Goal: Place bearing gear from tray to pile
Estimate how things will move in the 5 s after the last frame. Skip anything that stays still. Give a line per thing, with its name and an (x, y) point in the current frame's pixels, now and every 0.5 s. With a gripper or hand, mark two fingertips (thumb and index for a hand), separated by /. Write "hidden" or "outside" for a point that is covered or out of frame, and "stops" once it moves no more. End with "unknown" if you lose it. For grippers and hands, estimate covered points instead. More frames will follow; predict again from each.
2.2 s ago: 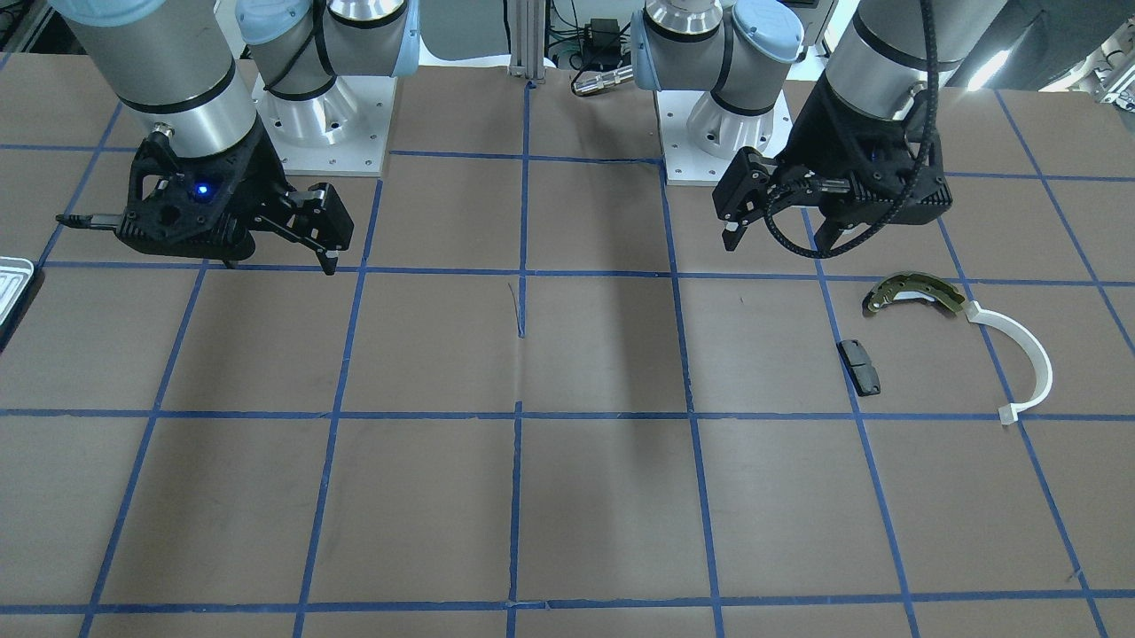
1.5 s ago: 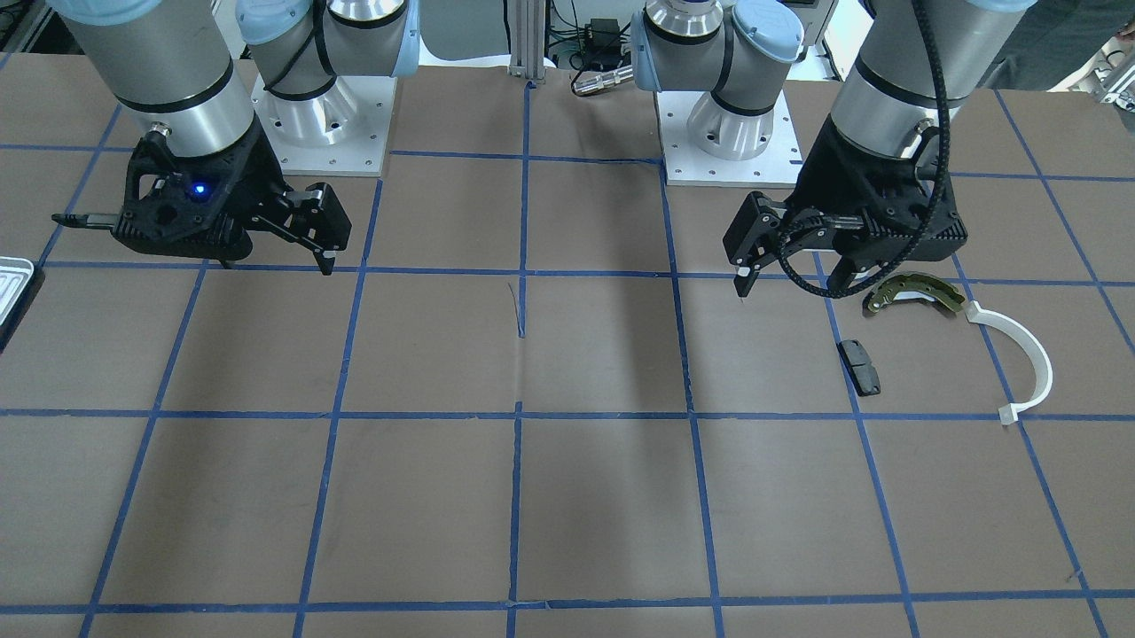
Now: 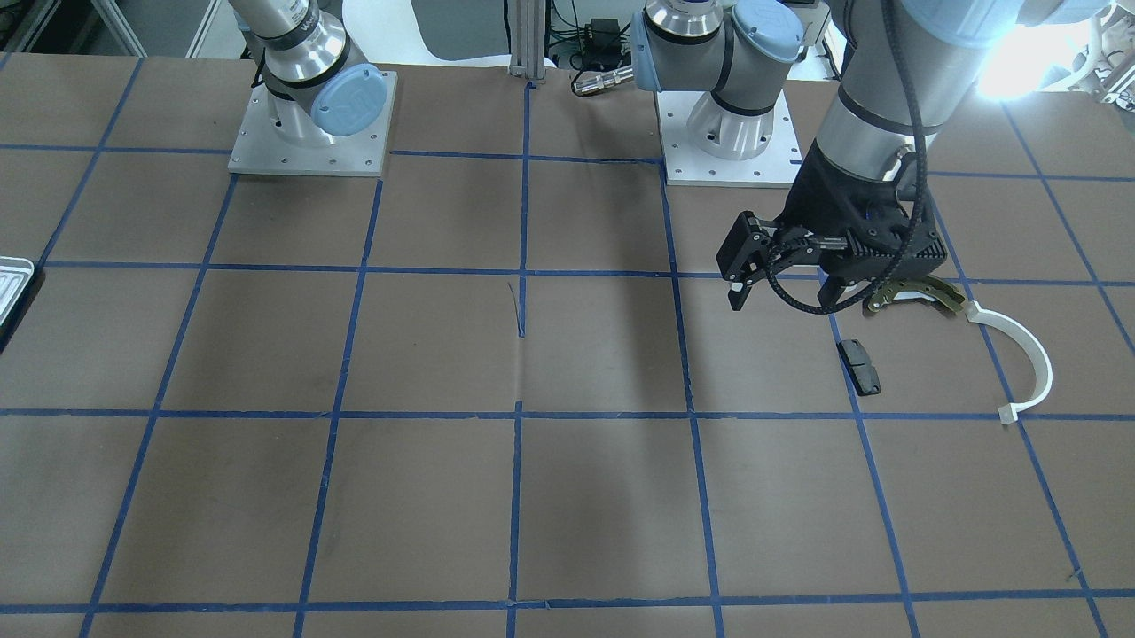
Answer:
robot's left gripper: (818, 307)/(736, 306) (817, 307)/(735, 307) (824, 302)/(743, 305) (826, 299)/(745, 301) (824, 307)/(743, 310) (826, 304)/(745, 306) (826, 303)/(744, 305) (828, 297)/(746, 299) (834, 299)/(752, 301) (845, 305)/(765, 309) (847, 306)/(767, 311)
robot's right gripper: outside outside outside outside outside outside outside (98, 231)/(74, 237) (321, 265)/(300, 266) (485, 325)/(466, 325) (526, 370)/(508, 370)

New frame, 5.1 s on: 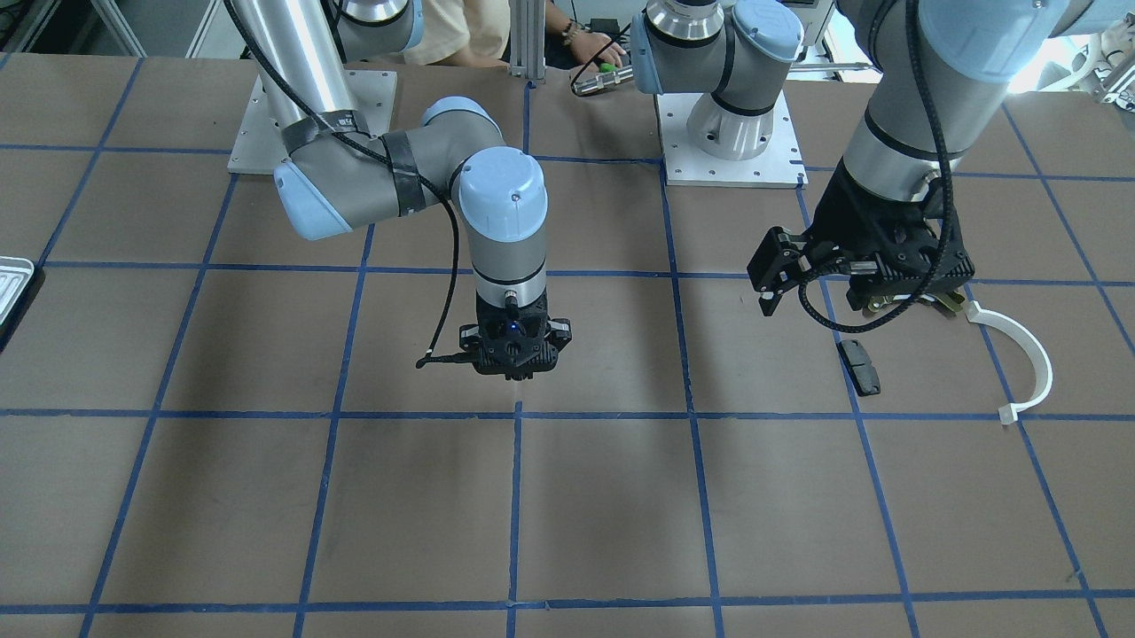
human hand: (614, 48)/(621, 62) (590, 52)/(599, 64) (568, 56)/(578, 65) (574, 52)/(582, 64) (579, 48)/(586, 62) (577, 50)/(584, 63) (573, 53)/(580, 65) stops
robot's left gripper: (847, 305)/(767, 310) (855, 308)/(775, 313) (852, 312)/(773, 317) (774, 342)/(698, 346) (652, 363)/(580, 366) (576, 382)/(510, 383) (540, 383)/(478, 386) (524, 391)/(472, 393) (521, 396)/(473, 398) (513, 395)/(486, 397) (516, 396)/(500, 397)
robot's right gripper: (527, 374)/(510, 374) (541, 375)/(499, 379) (479, 357)/(404, 362) (223, 277)/(131, 288) outside outside outside outside outside outside (56, 290)/(36, 298)

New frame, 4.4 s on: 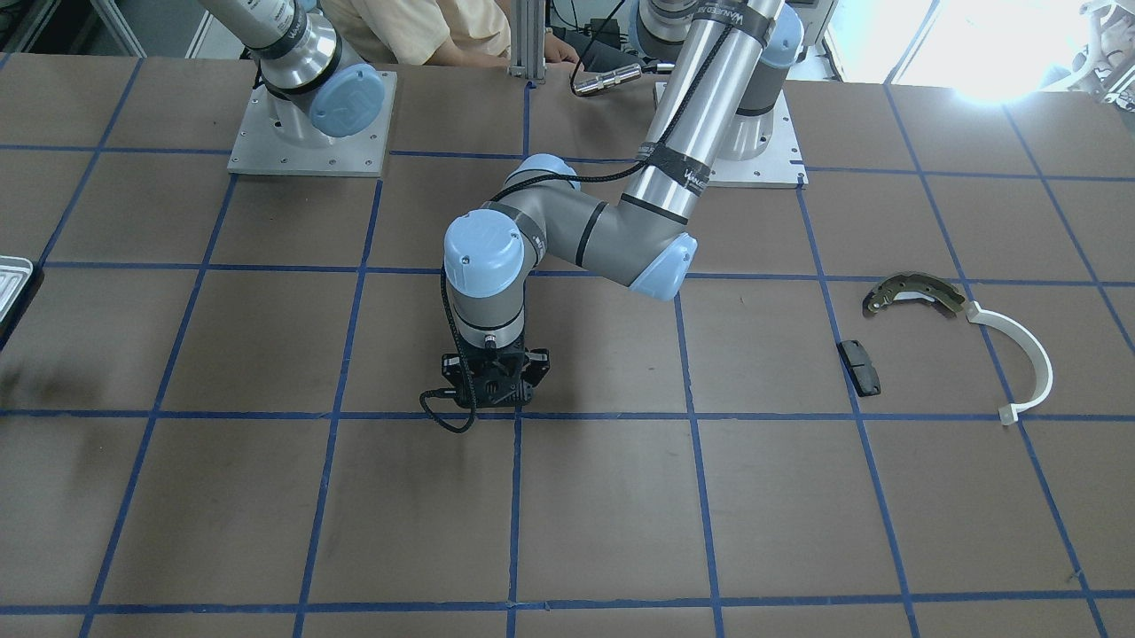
robot's left gripper: (514, 396)/(485, 397) (510, 394)/(494, 395) (610, 418)/(593, 418) (772, 427)/(754, 426) (904, 413)/(887, 410) (939, 388)/(923, 385) (934, 386)/(885, 379) (859, 414)/(790, 406) (691, 416)/(623, 415) (585, 392)/(519, 398) (563, 400)/(500, 410)
robot's right gripper: outside (22, 294)/(2, 302) (206, 293)/(189, 296) (396, 360)/(380, 360) (496, 404)/(480, 404) (523, 414)/(499, 414) (502, 411)/(435, 408) (363, 312)/(275, 308) (335, 235)/(241, 231) (321, 232)/(223, 227) (321, 240)/(224, 235)

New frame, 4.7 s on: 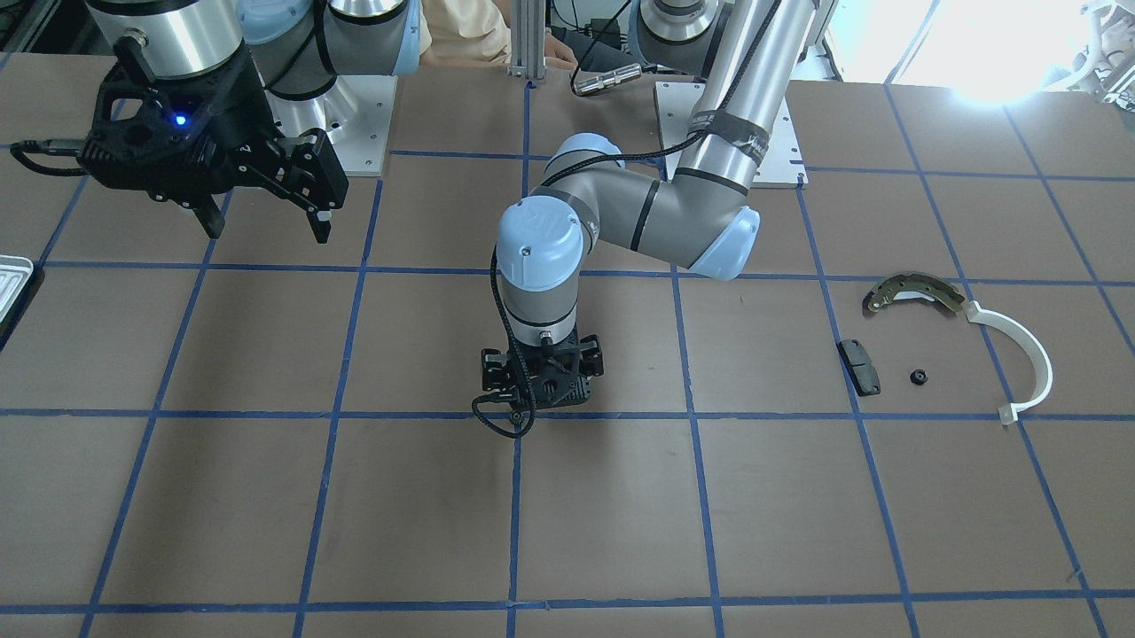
small black bearing gear: (514, 418) hidden hidden hidden hidden hidden hidden hidden hidden (938, 374) (938, 374)
robot's left gripper: (574, 389)/(511, 397) (559, 407)/(497, 418) (547, 416)/(495, 423) (529, 419)/(509, 420) (584, 423)/(567, 423) (769, 421)/(751, 419) (909, 392)/(892, 390) (958, 375)/(942, 373) (949, 377)/(934, 374) (959, 380)/(926, 374) (988, 378)/(926, 367)

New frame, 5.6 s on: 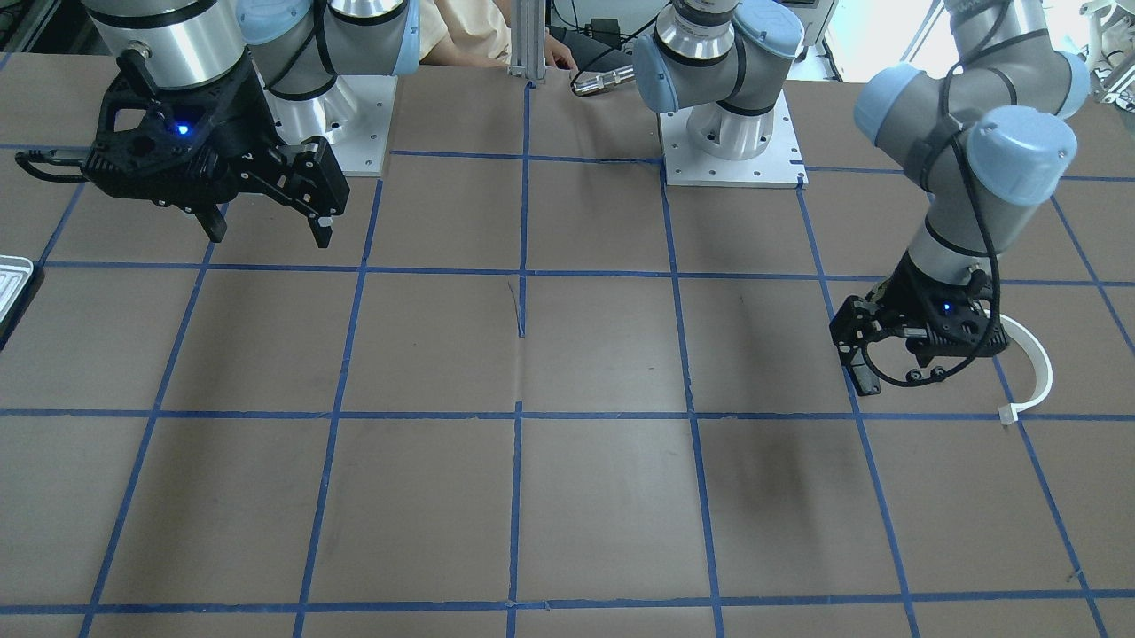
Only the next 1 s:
robot's left gripper: (912, 363)/(841, 361) (826, 279)/(743, 285) (819, 243)/(731, 242)

